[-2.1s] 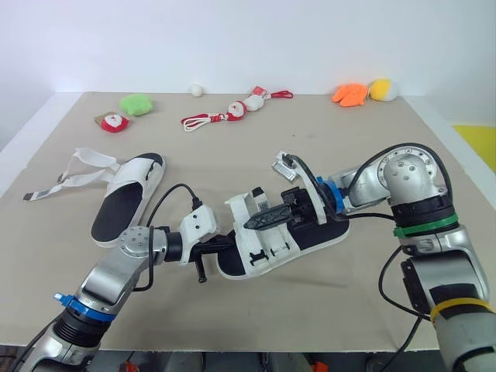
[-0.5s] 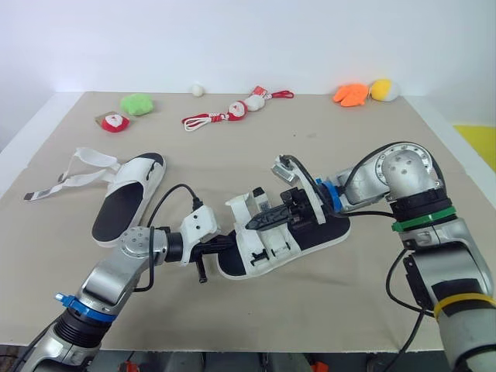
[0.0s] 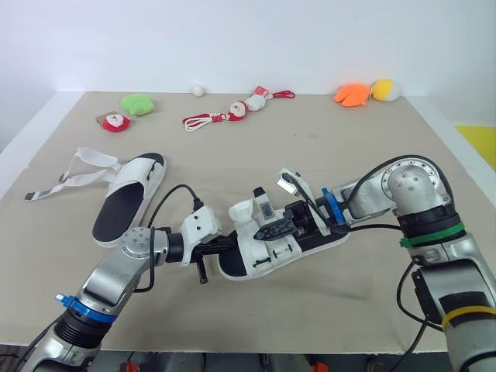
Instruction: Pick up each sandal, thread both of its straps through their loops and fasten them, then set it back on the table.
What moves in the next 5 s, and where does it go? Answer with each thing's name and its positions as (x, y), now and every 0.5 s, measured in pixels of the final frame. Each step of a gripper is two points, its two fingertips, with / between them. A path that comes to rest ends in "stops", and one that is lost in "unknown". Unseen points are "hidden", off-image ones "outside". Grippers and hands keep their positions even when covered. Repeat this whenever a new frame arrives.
right gripper: (253, 236)/(257, 238) (250, 231)/(253, 232) (245, 222)/(248, 224) (245, 225)/(248, 226) (246, 234)/(249, 235) (244, 243)/(248, 245) (248, 244)/(251, 245) (251, 247)/(254, 248) (252, 254)/(255, 256) stops

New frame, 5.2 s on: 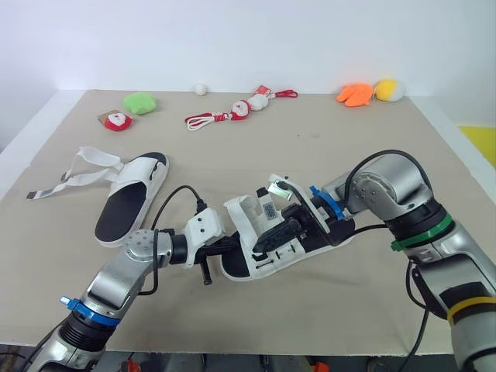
right gripper: (252, 250)/(255, 251) (255, 257)/(258, 258) (260, 260)/(263, 261) (248, 244)/(252, 245) (247, 237)/(250, 239) (259, 245)/(260, 250) (270, 246)/(272, 264) (296, 240)/(304, 283) (292, 263)/(294, 299) (269, 275)/(266, 297) (265, 281)/(263, 287)

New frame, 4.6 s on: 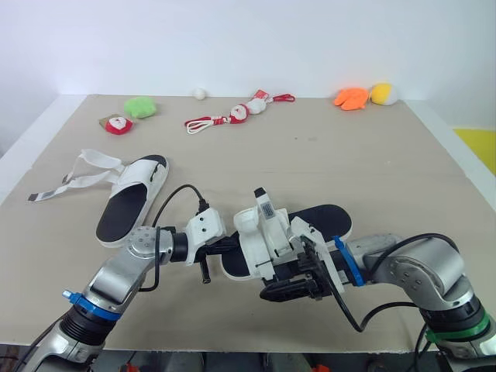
right gripper: (264, 277)/(260, 295) (269, 284)/(267, 292) (286, 297)/(286, 321) (302, 299)/(290, 299) (300, 302)/(284, 291) (282, 309)/(277, 305) (293, 324)/(291, 321) (268, 256)/(266, 253) (250, 227)/(248, 228) (240, 209)/(239, 212) (243, 208)/(242, 212)

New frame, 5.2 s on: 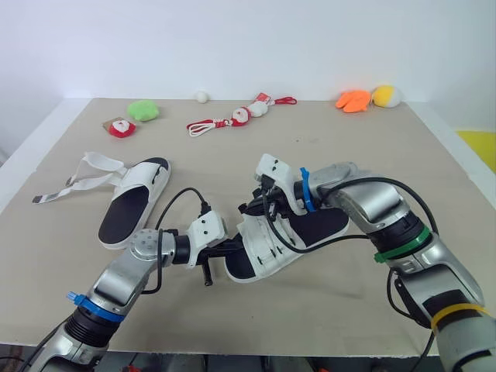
black and white sandal: (283, 237) (281, 237) (280, 238) (277, 243) (277, 243) (303, 176) (404, 173) (400, 180) (399, 180) (406, 181) (405, 181)
left gripper: (243, 243)/(243, 247) (243, 244)/(242, 248) (241, 245)/(240, 250) (210, 221)/(227, 252) (225, 205)/(243, 239) (232, 190)/(250, 222) (229, 191)/(247, 222) (199, 176)/(220, 207) (129, 150)/(156, 185) (106, 156)/(133, 188) (125, 161)/(143, 183)
right gripper: (244, 208)/(243, 212) (255, 194)/(255, 208) (284, 160)/(286, 200) (278, 198)/(289, 225) (273, 232)/(285, 240) (303, 161)/(303, 174) (394, 152)/(390, 165) (388, 155)/(383, 173) (349, 136)/(344, 165) (299, 136)/(301, 170) (296, 133)/(298, 169)

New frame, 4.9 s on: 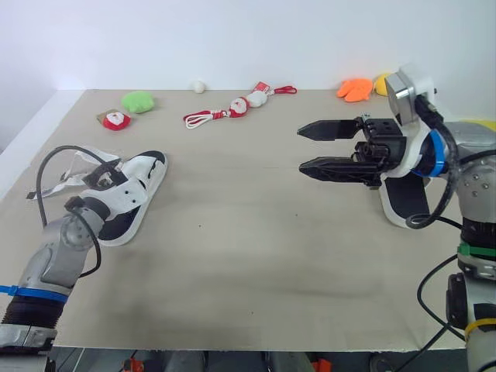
black and white sandal: (405, 181) (406, 181) (406, 180) (405, 180) (403, 179) (402, 178) (399, 179) (397, 180) (394, 180) (390, 179) (388, 179)
black and white sandal: (125, 193) (148, 199) (182, 216) (192, 235) (200, 249) (198, 249) (198, 249) (197, 249) (196, 249) stops
left gripper: (122, 159)/(143, 184) (153, 176)/(158, 188) (188, 195)/(181, 206) (196, 210)/(185, 230) (195, 218)/(186, 246) (165, 201)/(179, 229) (174, 197)/(190, 201) (194, 186)/(201, 186) (201, 182)/(205, 180) (200, 181)/(203, 179) (203, 190)/(206, 188)
right gripper: (297, 133)/(298, 168) (297, 138)/(298, 174) (301, 145)/(303, 180) (305, 149)/(307, 186) (305, 163)/(306, 199) (285, 211)/(285, 237) (260, 246)/(260, 250) (252, 249)/(252, 252) (248, 249)/(248, 253) stops

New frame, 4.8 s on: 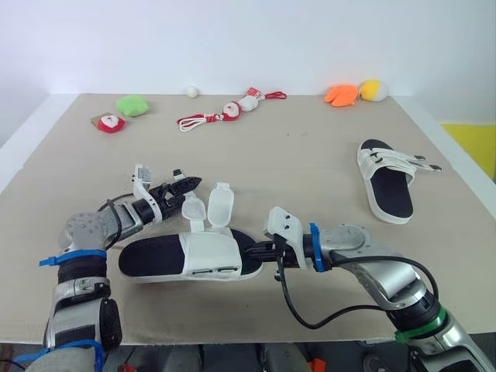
black and white sandal: (388, 179) (388, 179) (388, 179) (387, 179) (382, 178) (381, 177) stops
black and white sandal: (193, 248) (193, 249) (193, 250) (193, 252) (189, 256) (187, 258) (186, 260) stops
left gripper: (199, 181)/(202, 179) (208, 203)/(211, 201) (216, 225)/(220, 224) (220, 257)/(224, 255) (202, 290)/(202, 252) (188, 301)/(167, 266) (189, 305)/(184, 305) (200, 311)/(213, 337) (210, 301)/(215, 307) (201, 263)/(204, 263) (197, 252)/(201, 252)
right gripper: (244, 249)/(244, 253) (244, 249)/(244, 253) (243, 249)/(243, 253) (242, 250)/(242, 253) (239, 251)/(239, 255) (237, 252)/(237, 256) stops

